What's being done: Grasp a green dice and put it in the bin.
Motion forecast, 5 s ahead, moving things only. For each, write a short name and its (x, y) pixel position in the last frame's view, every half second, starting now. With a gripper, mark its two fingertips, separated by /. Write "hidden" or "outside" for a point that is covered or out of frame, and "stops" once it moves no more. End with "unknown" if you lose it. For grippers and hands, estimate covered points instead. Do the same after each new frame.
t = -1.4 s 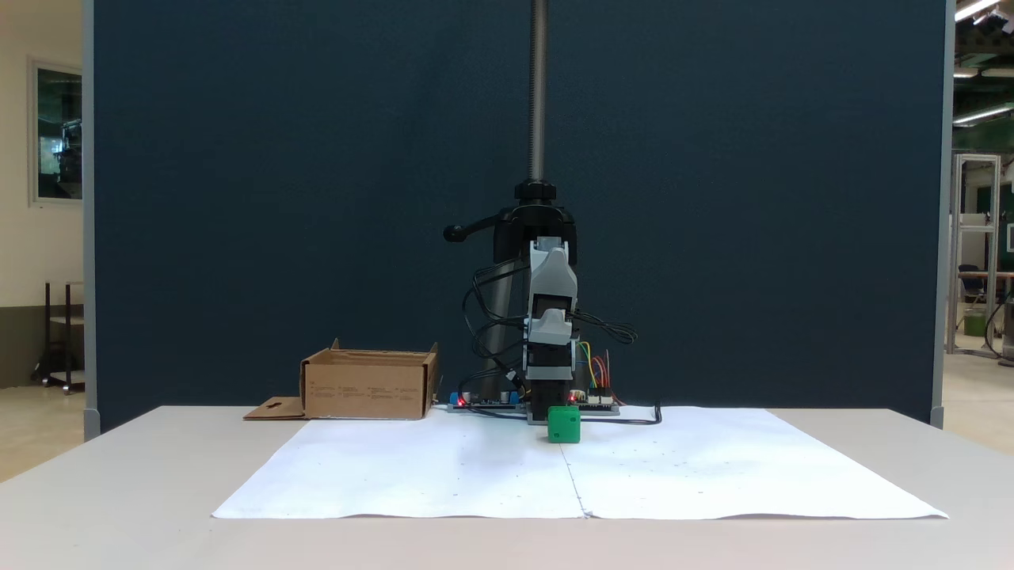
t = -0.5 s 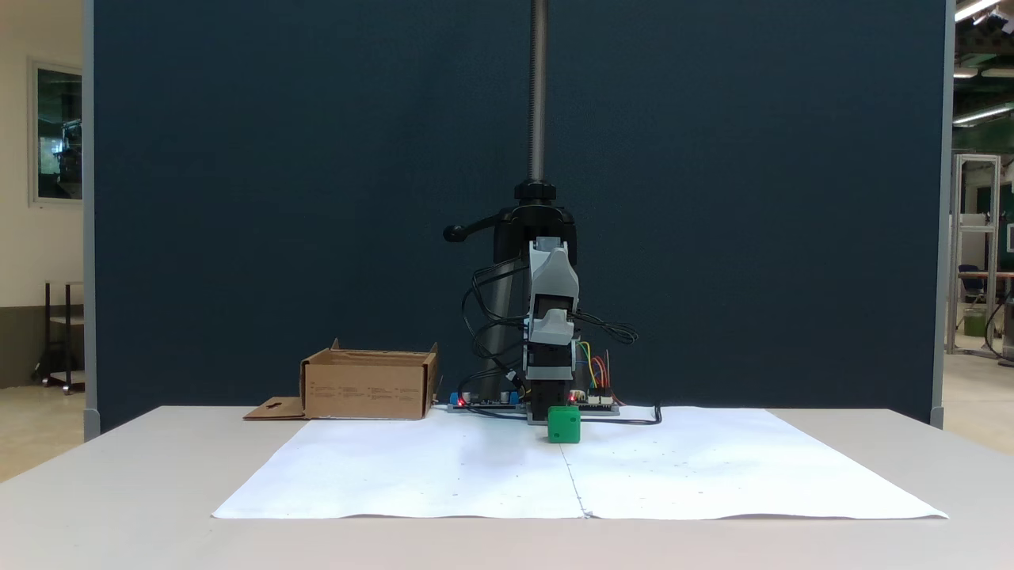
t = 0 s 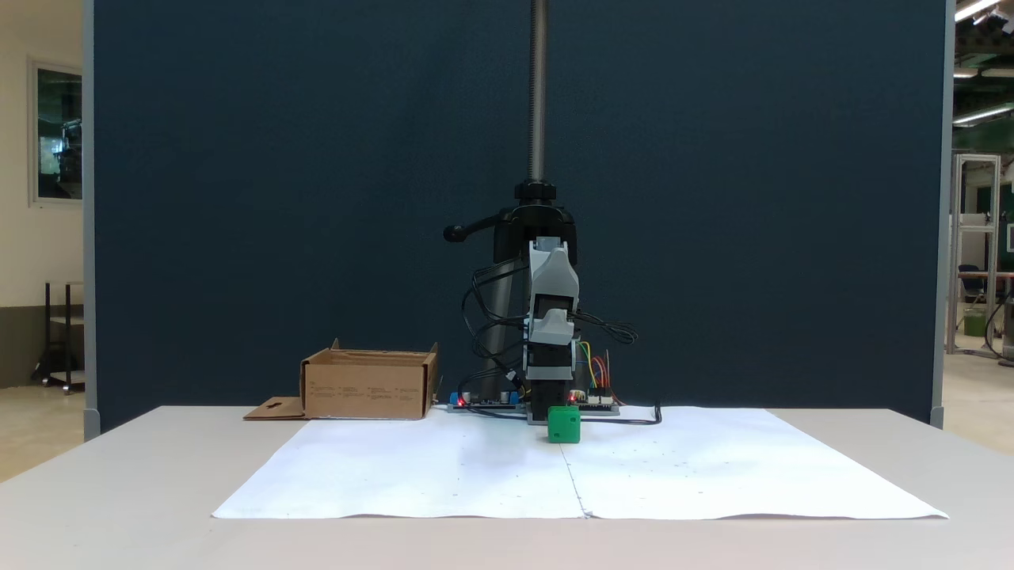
gripper: (559, 253)/(559, 302) (559, 257)/(559, 305) (563, 294)/(561, 346) (565, 312)/(565, 349) (582, 308)/(582, 335) (574, 327)/(574, 344) (566, 347)/(566, 351) (564, 362)/(563, 360) (566, 380)/(564, 374) (570, 388)/(567, 383) (572, 402)/(568, 397)

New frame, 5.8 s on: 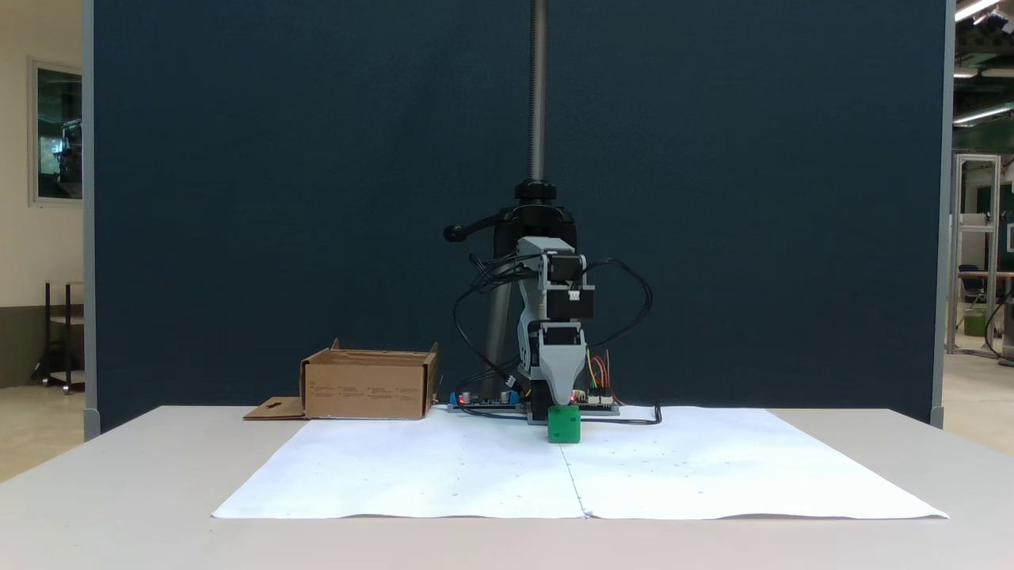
gripper: (569, 413)/(566, 407) (572, 421)/(566, 412) (574, 424)/(568, 418) (573, 434)/(568, 427) (573, 440)/(568, 433) (570, 439)/(569, 433) (571, 444)/(569, 436) (572, 449)/(570, 439) stops

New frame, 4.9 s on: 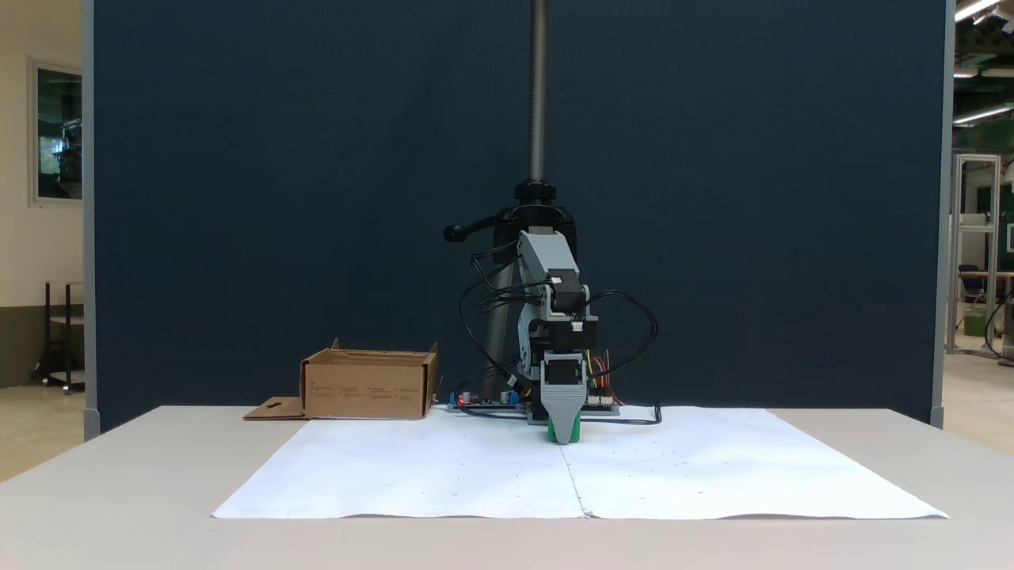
green dice: (564, 424) (559, 424) (476, 340) (393, 293) (383, 299) (399, 317) (410, 334) (401, 348) hidden hidden hidden
gripper: (567, 450)/(567, 444) (563, 447)/(565, 444) (450, 311)/(463, 330) (353, 291)/(369, 310) (356, 298)/(370, 314) (381, 337)/(398, 349) (390, 342)/(408, 353) (379, 362)/(398, 371) (361, 368)/(379, 378) (341, 363)/(374, 383) (316, 250)/(338, 288)

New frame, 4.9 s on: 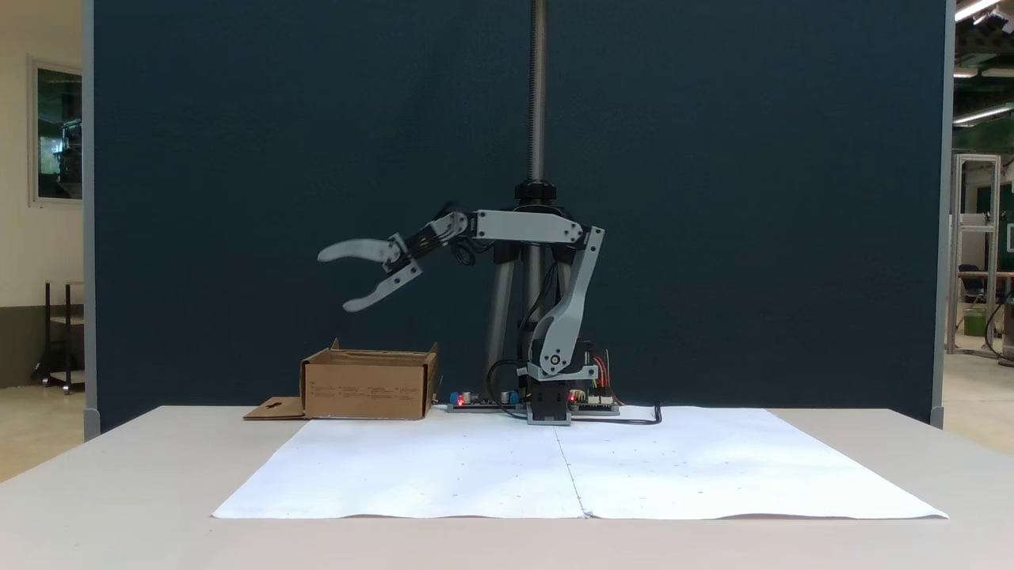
gripper: (310, 267)/(334, 302) (370, 206)/(389, 254) (502, 180)/(511, 235) (565, 284)/(567, 334) (558, 352)/(561, 397) (560, 333)/(561, 383) (558, 265)/(560, 314) (557, 247)/(559, 294) stops

